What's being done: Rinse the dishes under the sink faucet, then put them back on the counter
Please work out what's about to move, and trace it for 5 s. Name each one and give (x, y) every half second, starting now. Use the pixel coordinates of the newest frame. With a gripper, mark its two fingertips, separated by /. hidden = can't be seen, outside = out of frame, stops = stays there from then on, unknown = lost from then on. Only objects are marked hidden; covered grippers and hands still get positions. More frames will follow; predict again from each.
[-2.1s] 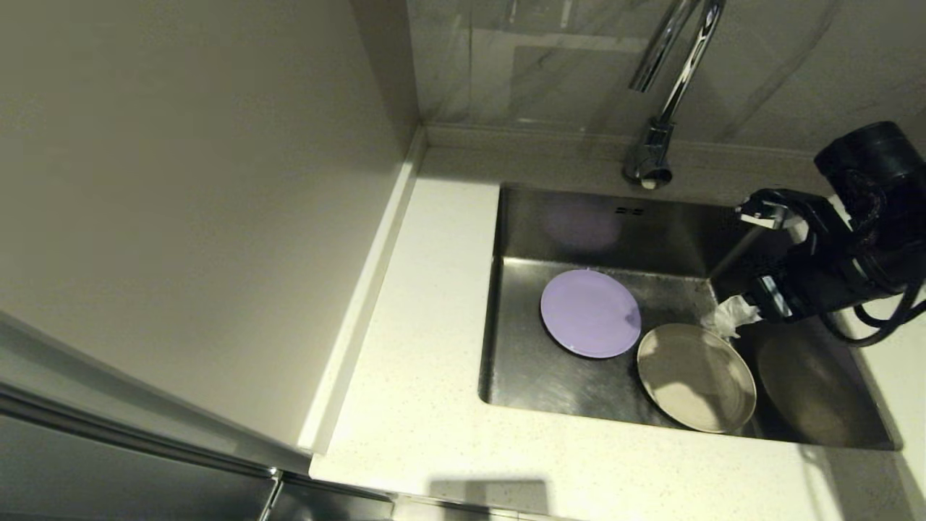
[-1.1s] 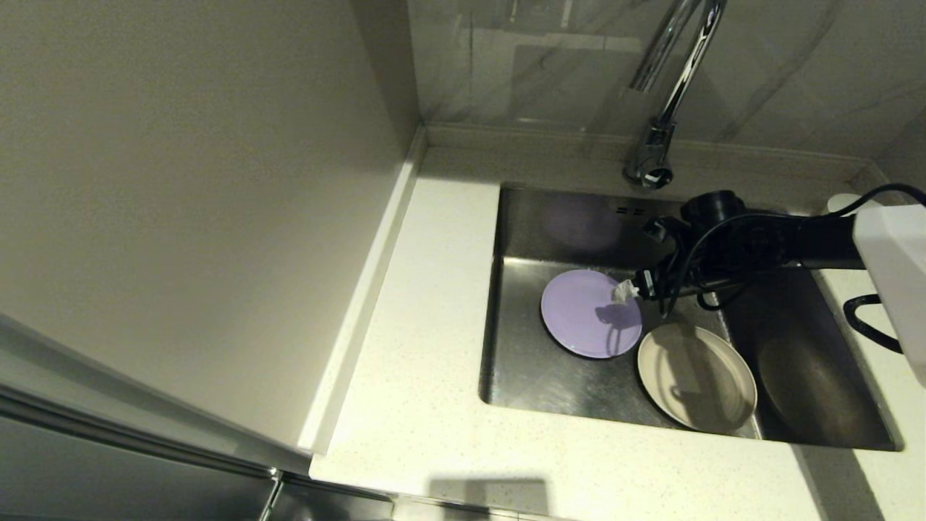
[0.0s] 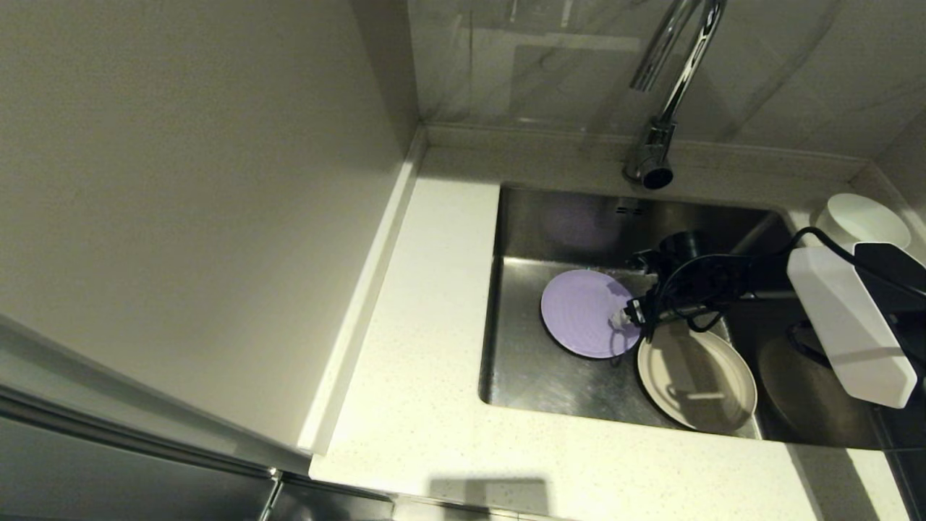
purple plate: (590, 313) (590, 313) (592, 313) (625, 299) (665, 293) (701, 283) (737, 277) (789, 250) (849, 176) (883, 104) (872, 162)
robot's right gripper: (615, 323)/(654, 312) (623, 322)/(645, 316) (639, 303)/(640, 303) (670, 284)/(671, 284) (713, 274)/(714, 274) (748, 257)/(749, 257) (788, 243)/(790, 243) (851, 231)/(853, 230) outside outside outside

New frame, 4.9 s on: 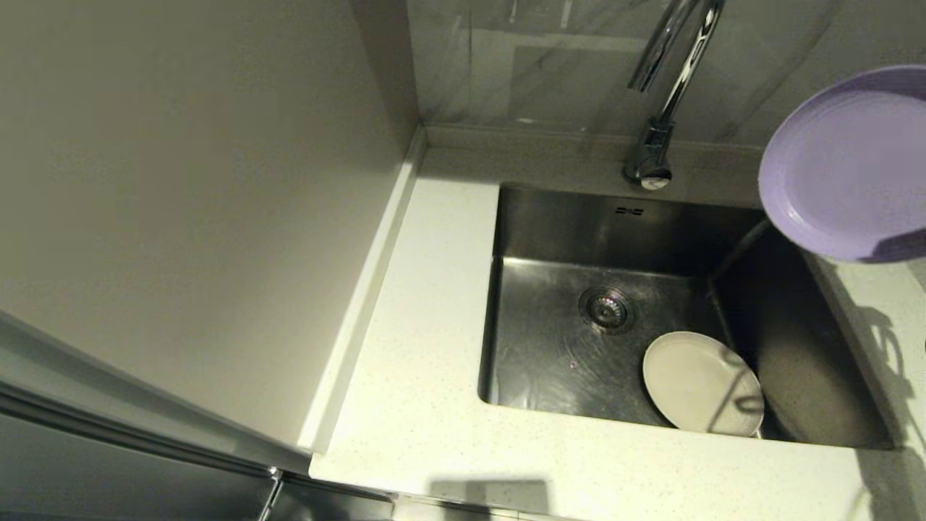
purple plate: (871, 164) (874, 156) (845, 285) (888, 384) (908, 398) (921, 408) (922, 415) stops
robot's right gripper: outside outside outside outside outside outside outside outside outside outside (920, 367)/outside

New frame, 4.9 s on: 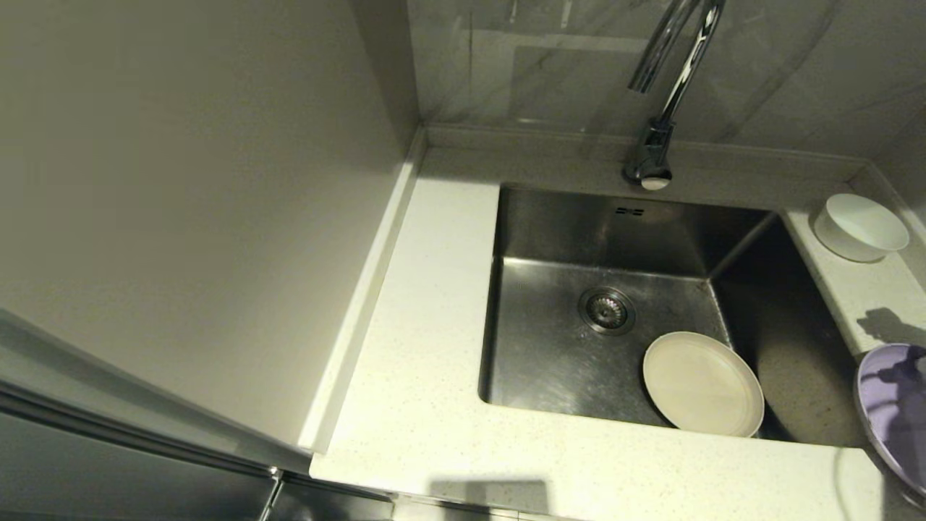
purple plate: (923, 420) (913, 388) (903, 357) (894, 327) stops
robot's right gripper: (923, 372)/outside (897, 330)/outside (873, 284)/outside (887, 254)/outside (899, 263)/outside (818, 295)/(878, 270) (787, 292)/(788, 292) (687, 285)/(707, 281) (644, 297)/(688, 291) (662, 335)/(713, 330) (649, 344)/(702, 340)

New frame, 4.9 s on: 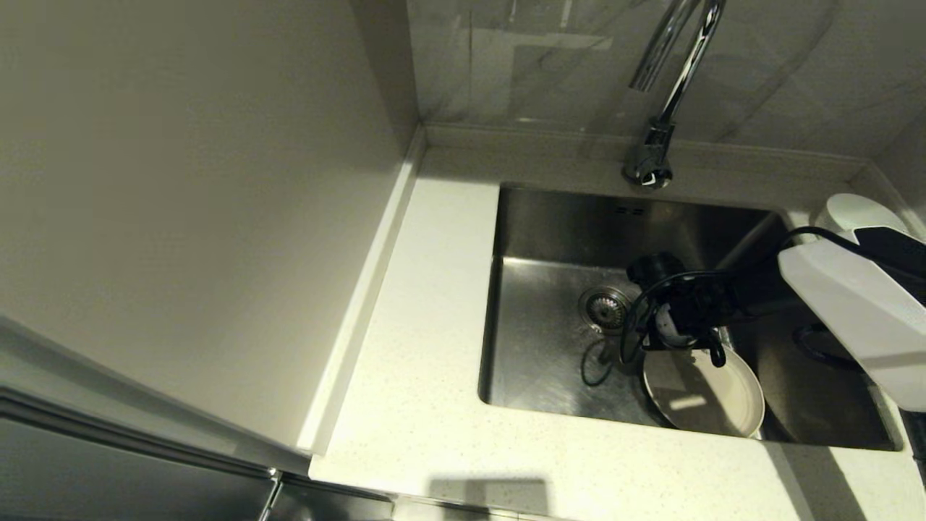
beige plate: (703, 385) (703, 385) (705, 386) (699, 367) (686, 353) (649, 322) (585, 235) (596, 244) (633, 289) (670, 334) (799, 272)
robot's right gripper: (651, 342)/(703, 339) (644, 351)/(696, 347) (650, 353)/(682, 351) (663, 343)/(666, 343) (629, 334)/(631, 333) (604, 300)/(606, 300) (568, 157)/(569, 159) (578, 203)/(579, 204) (604, 146)/(604, 148) (633, 299)/(635, 300) (737, 249)/(739, 248)

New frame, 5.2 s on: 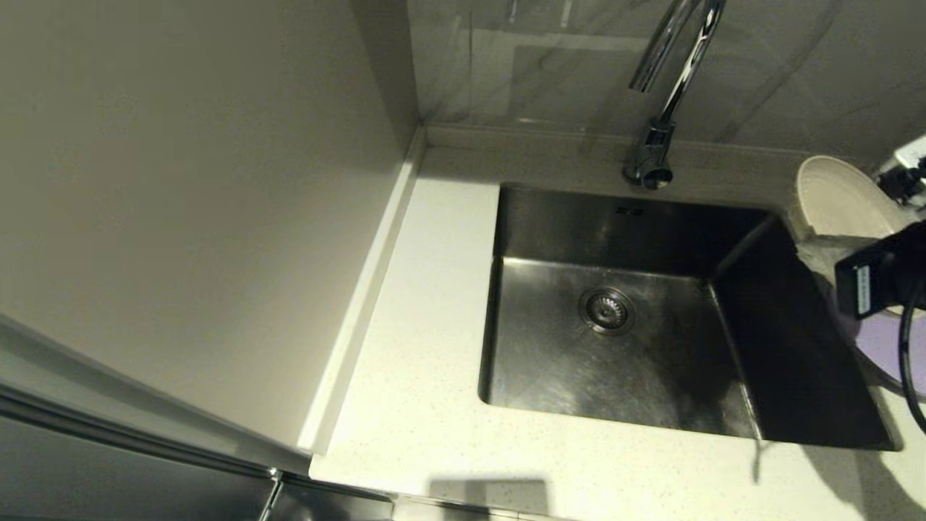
beige plate: (859, 236) (923, 339) (924, 412) (925, 460) hidden (922, 488) stops
robot's right gripper: (797, 248)/(799, 247) (924, 400)/outside outside outside outside (896, 439)/outside (897, 359)/outside (885, 347)/outside (872, 238)/outside (890, 83)/outside outside

